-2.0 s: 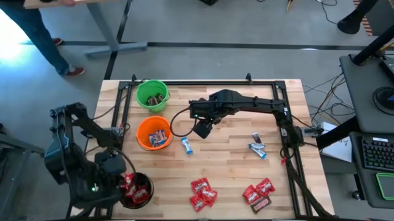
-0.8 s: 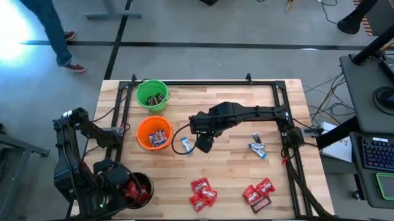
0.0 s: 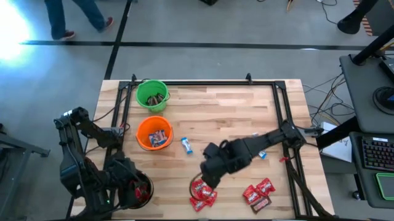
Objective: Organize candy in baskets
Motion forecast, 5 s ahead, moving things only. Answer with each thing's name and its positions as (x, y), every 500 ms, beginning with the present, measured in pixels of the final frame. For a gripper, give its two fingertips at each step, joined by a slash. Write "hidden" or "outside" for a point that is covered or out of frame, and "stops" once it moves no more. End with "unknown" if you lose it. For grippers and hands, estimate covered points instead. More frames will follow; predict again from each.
robot's left gripper: (141, 173)/(144, 182) (141, 171)/(143, 181) (161, 182)/(162, 190) (186, 187)/(188, 194) (186, 183)/(189, 190) (188, 180)/(190, 188) (191, 168)/(197, 173) (190, 179)/(196, 185) (197, 184)/(203, 190) (196, 182)/(200, 187) (195, 183)/(195, 183)
robot's right gripper: (214, 171)/(220, 163) (227, 195)/(235, 188) (235, 204)/(242, 196) (243, 213)/(248, 202) (244, 213)/(246, 201) (244, 213)/(246, 201) (242, 211)/(246, 200) (243, 212)/(247, 201) (245, 214)/(248, 203) stops

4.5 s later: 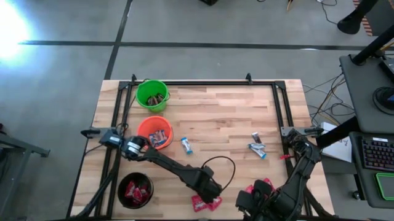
red candy packet: hidden hidden hidden hidden (187, 192) (176, 189) (163, 184) (149, 180) (139, 181) (131, 184) (133, 186)
robot's left gripper: (196, 182)/(200, 187) (195, 183)/(195, 183) (192, 179)/(192, 179) (185, 187)/(185, 187) (180, 190)/(180, 190) (176, 190)/(176, 190) (168, 187)/(168, 187) (146, 178)/(146, 178) (128, 178)/(128, 178) (122, 182)/(122, 182) (124, 186)/(125, 188)
robot's right gripper: (246, 215)/(249, 203) (246, 215)/(249, 203) (246, 215)/(249, 203) (246, 215)/(249, 203) (246, 215)/(248, 203) (246, 215)/(249, 203) (246, 215)/(249, 203) (241, 211)/(245, 199) (235, 204)/(239, 193) (232, 201)/(237, 190) (232, 201)/(237, 190)

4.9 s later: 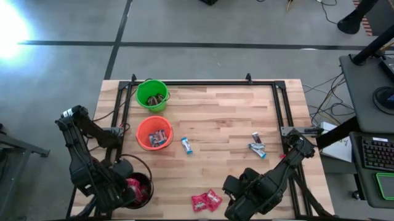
robot's left gripper: (123, 185)/(124, 185) (123, 185)/(126, 190) (138, 196)/(141, 202) (160, 194)/(163, 200) (176, 198)/(179, 204) (181, 196)/(185, 201) (187, 200)/(190, 205) (189, 200)/(193, 205) (192, 200)/(195, 205) (194, 200)/(198, 204) (197, 197)/(197, 197)
robot's right gripper: (232, 201)/(237, 190) (232, 201)/(237, 190) (233, 201)/(237, 190) (233, 201)/(237, 191) (236, 205)/(240, 194) (239, 208)/(242, 196) stops

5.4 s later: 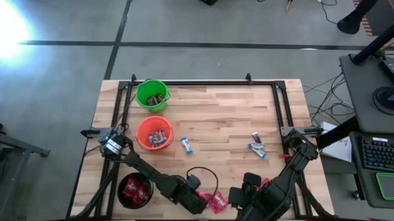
robot's left gripper: (196, 197)/(196, 197) (195, 197)/(195, 197) (190, 190)/(190, 190) (190, 186)/(190, 186) (189, 189)/(192, 195) (190, 194)/(191, 205) (193, 194)/(192, 206) (198, 193)/(196, 204) (196, 193)/(195, 202) (197, 196)/(197, 197) (192, 193)/(192, 193)

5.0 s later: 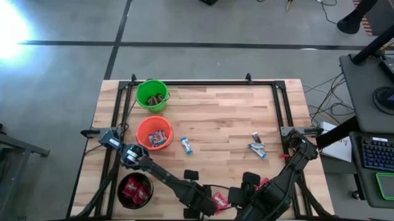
robot's left gripper: (192, 193)/(192, 193) (181, 195)/(181, 195) (173, 198)/(173, 199) (151, 194)/(151, 194) (130, 183)/(130, 184) (127, 182)/(130, 191) (154, 180)/(157, 190) (171, 182)/(175, 190) (171, 181)/(175, 189) (170, 182)/(175, 190) (186, 186)/(191, 194)
robot's right gripper: (239, 208)/(241, 196) (240, 208)/(241, 196) (239, 208)/(241, 196) (235, 204)/(239, 193) (233, 201)/(238, 191) (231, 200)/(237, 190) (232, 200)/(237, 190) (233, 201)/(238, 190) (235, 192)/(238, 182) (226, 198)/(232, 190) (237, 196)/(242, 186)

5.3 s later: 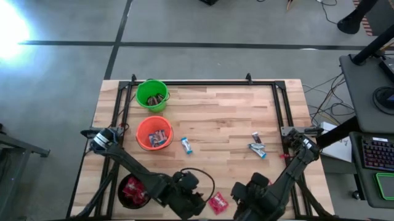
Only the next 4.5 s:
red candy packet: (218, 203) (218, 203) (218, 203) (218, 203) (220, 204) (220, 203) (222, 203) (220, 203) (207, 199) (193, 194)
robot's left gripper: (197, 187)/(203, 194) (208, 196)/(214, 201) (209, 197)/(214, 202) (208, 197)/(214, 202) (213, 200)/(219, 204) (215, 198)/(217, 200) (218, 201)/(218, 201) (217, 201)/(217, 201) (203, 190)/(203, 190) (184, 187)/(184, 187)
robot's right gripper: (243, 201)/(247, 191) (253, 210)/(256, 199) (257, 213)/(260, 202) stops

